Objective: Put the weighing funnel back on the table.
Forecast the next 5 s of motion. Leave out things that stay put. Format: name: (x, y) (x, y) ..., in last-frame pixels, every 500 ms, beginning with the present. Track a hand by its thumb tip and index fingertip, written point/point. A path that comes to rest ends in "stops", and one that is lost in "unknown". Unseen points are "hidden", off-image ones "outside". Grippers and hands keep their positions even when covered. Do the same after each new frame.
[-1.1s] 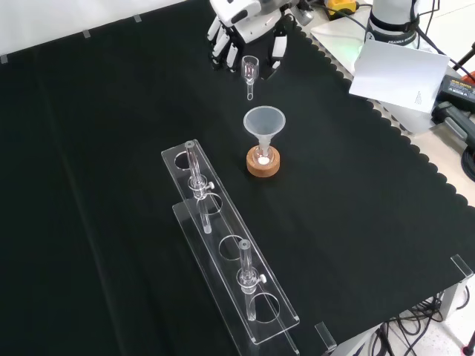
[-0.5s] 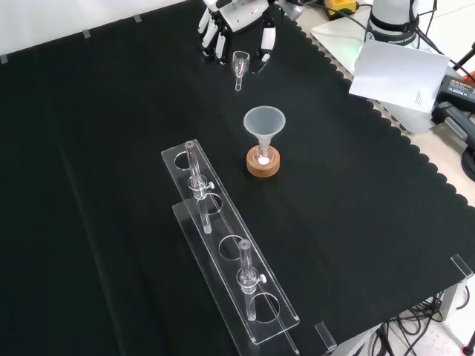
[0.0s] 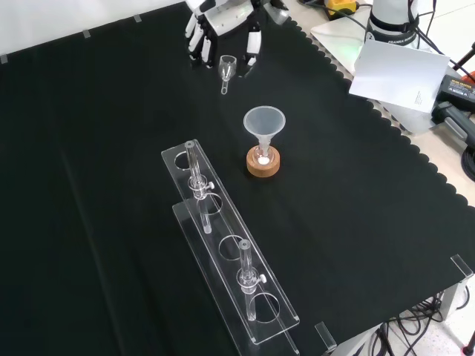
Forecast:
glass weighing funnel: (226, 72) (206, 87) (191, 108) (182, 128) (179, 142) (177, 153) (177, 158) (176, 161) stops
five-fingered robot hand: (243, 76)/(212, 70) (223, 91)/(192, 86) (209, 111)/(177, 108) (199, 131)/(168, 129) (195, 143)/(165, 143) (194, 153)/(164, 154) (193, 158)/(164, 159) (192, 160)/(163, 162) (191, 161)/(163, 163) stops

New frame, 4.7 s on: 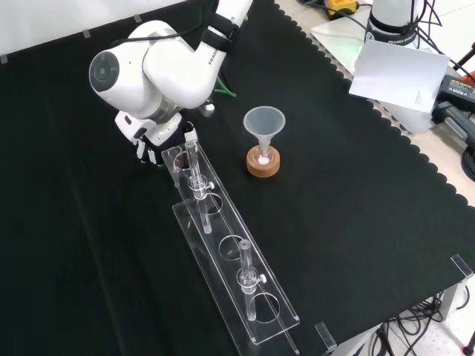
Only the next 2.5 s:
five-fingered robot hand: (191, 162)/(162, 165) (191, 163)/(163, 167) (195, 160)/(156, 172) (200, 153)/(150, 167) (203, 138)/(148, 148) (204, 126)/(148, 134)

